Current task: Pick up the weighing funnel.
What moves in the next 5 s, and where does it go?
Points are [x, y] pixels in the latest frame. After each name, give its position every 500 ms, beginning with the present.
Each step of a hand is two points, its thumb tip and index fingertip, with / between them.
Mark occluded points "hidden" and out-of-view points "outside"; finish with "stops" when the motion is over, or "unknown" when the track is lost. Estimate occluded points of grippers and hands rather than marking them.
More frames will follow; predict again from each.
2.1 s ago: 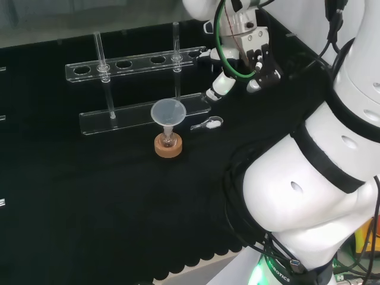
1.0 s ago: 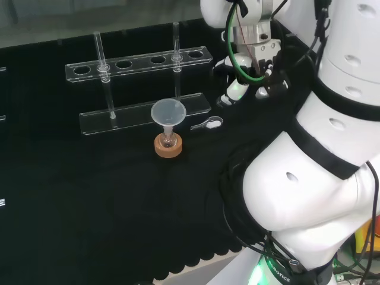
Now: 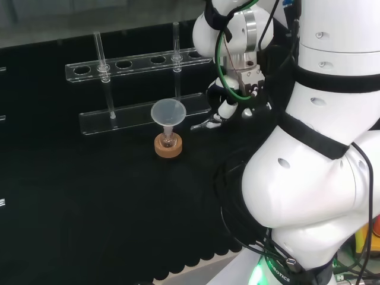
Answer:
white and black robot hand: [212, 121]/[208, 101] [211, 125]/[210, 105] [209, 128]/[208, 107] [207, 130]/[206, 110] [205, 132]/[204, 112] [208, 132]/[207, 113] [214, 132]/[212, 112] [212, 132]/[210, 112] [210, 132]/[208, 113] stops

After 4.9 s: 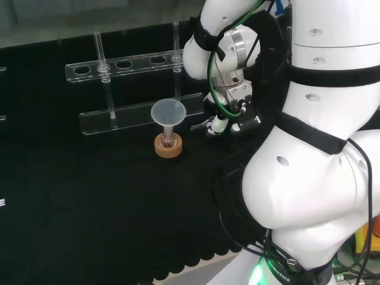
robot's hand: [210, 126] [210, 126] [211, 126] [215, 126] [220, 128] [218, 128] [216, 127] stops

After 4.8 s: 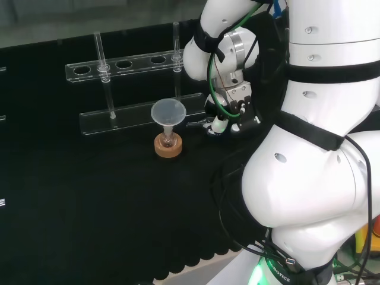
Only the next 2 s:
clear glass weighing funnel with white powder: [205, 123] [207, 121] [210, 112] [213, 109] [217, 100]
white and black robot hand: [209, 131]/[210, 118] [211, 129]/[211, 115] [215, 120]/[215, 106] [218, 118]/[218, 103] [223, 109]/[223, 94]

